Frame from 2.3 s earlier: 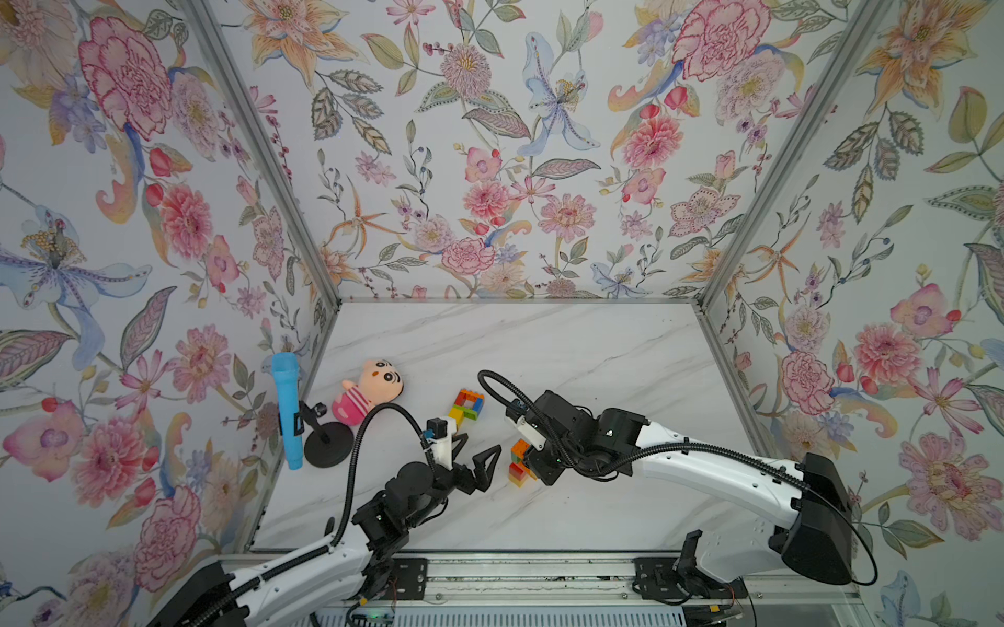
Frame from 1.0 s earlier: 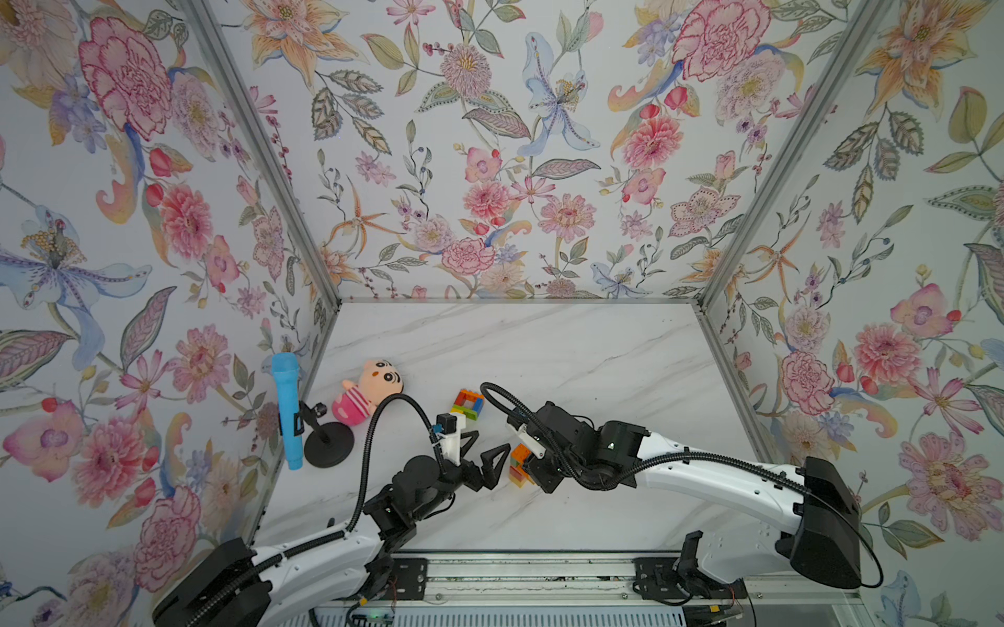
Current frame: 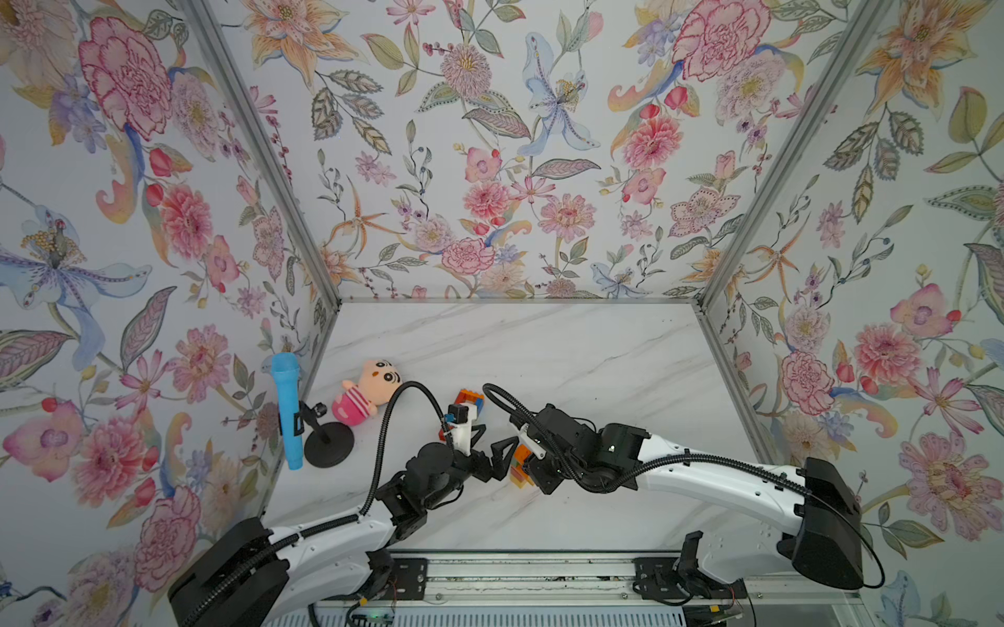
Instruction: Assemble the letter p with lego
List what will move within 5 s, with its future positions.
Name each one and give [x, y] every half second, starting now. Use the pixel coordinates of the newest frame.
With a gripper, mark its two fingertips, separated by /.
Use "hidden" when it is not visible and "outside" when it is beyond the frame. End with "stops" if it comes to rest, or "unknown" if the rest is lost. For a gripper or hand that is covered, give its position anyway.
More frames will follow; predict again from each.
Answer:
robot's left gripper: [486, 427]/[518, 439] [487, 427]/[519, 440] [489, 428]/[520, 439] [497, 430]/[526, 443] [501, 432]/[529, 445] [499, 430]/[528, 444] [508, 435]/[528, 446] [510, 436]/[529, 447] [510, 436]/[529, 447] [501, 433]/[527, 446] [502, 434]/[528, 447]

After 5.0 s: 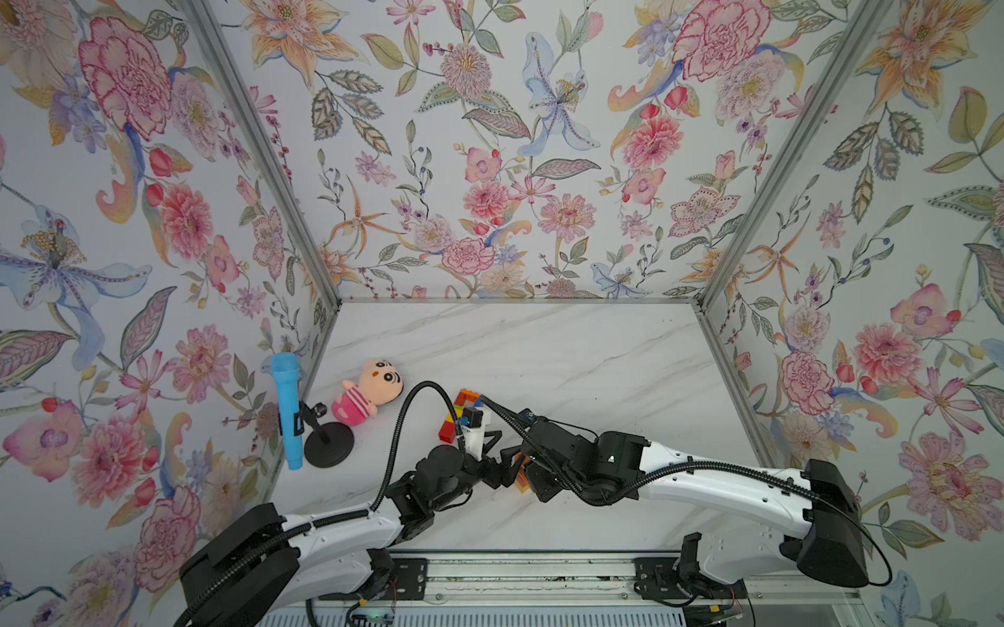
robot's left gripper: [502, 434]/[528, 447] [501, 435]/[528, 448] [502, 435]/[527, 448] [496, 434]/[522, 447] [490, 436]/[518, 448] [494, 435]/[521, 447] [491, 433]/[519, 445] [481, 451]/[508, 468] [500, 469]/[524, 494] [512, 472]/[529, 491] [514, 476]/[526, 491]

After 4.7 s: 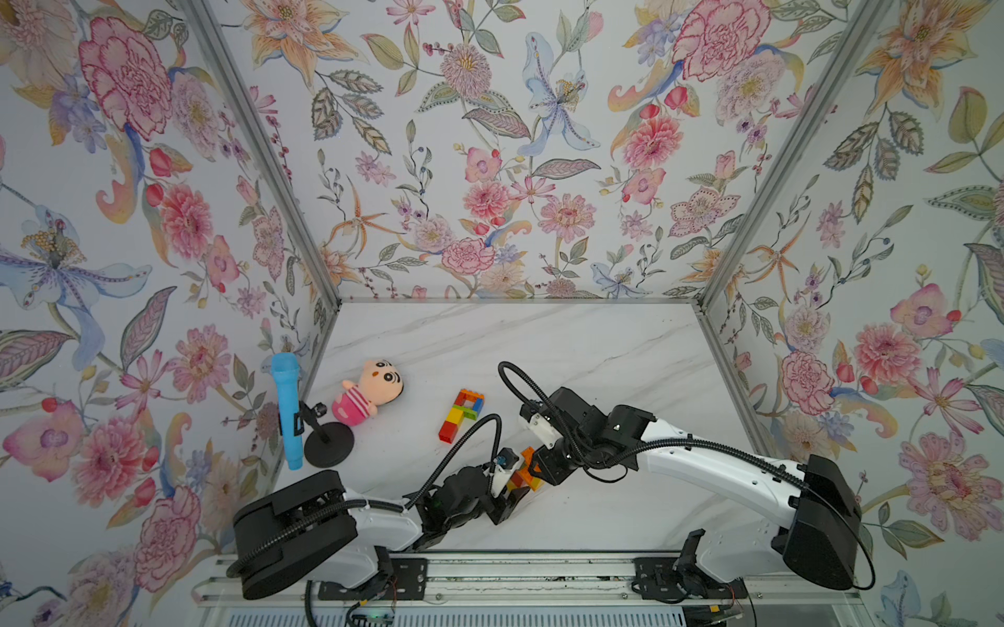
orange, yellow, red and green lego letter P: [525, 472] [525, 472] [525, 472] [527, 474] [529, 470] [530, 462] [530, 440] [518, 422] [507, 440] stops
robot's left gripper: [514, 471]/[529, 489] [514, 478]/[525, 492] [517, 477]/[526, 489] [513, 474]/[521, 487] [514, 474]/[522, 487] [519, 463]/[528, 475] [512, 449]/[522, 459] [498, 437]/[510, 444] [488, 446]/[500, 453] [486, 440]/[503, 450] [428, 367]/[469, 379]
robot's right gripper: [531, 472]/[540, 464] [534, 472]/[543, 465] [535, 472]/[544, 464] [535, 476]/[544, 469] [537, 477]/[546, 470] [535, 474]/[554, 460] [558, 445]/[580, 432] [590, 435]/[621, 422] [607, 434]/[639, 424] [609, 429]/[641, 419] [636, 393]/[681, 397]

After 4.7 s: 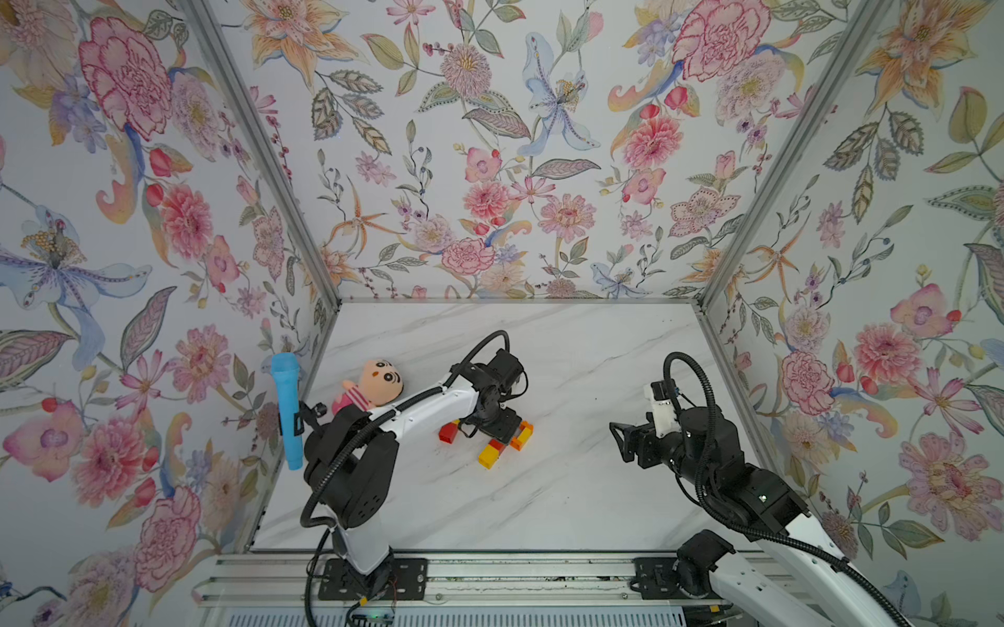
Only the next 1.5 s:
robot's left gripper: [482, 422]/[509, 436] [380, 392]/[422, 396] [362, 384]/[404, 385] [356, 385]/[398, 381]
robot's right gripper: [611, 425]/[644, 416] [649, 398]/[692, 403] [636, 389]/[676, 388] [640, 387]/[679, 388]

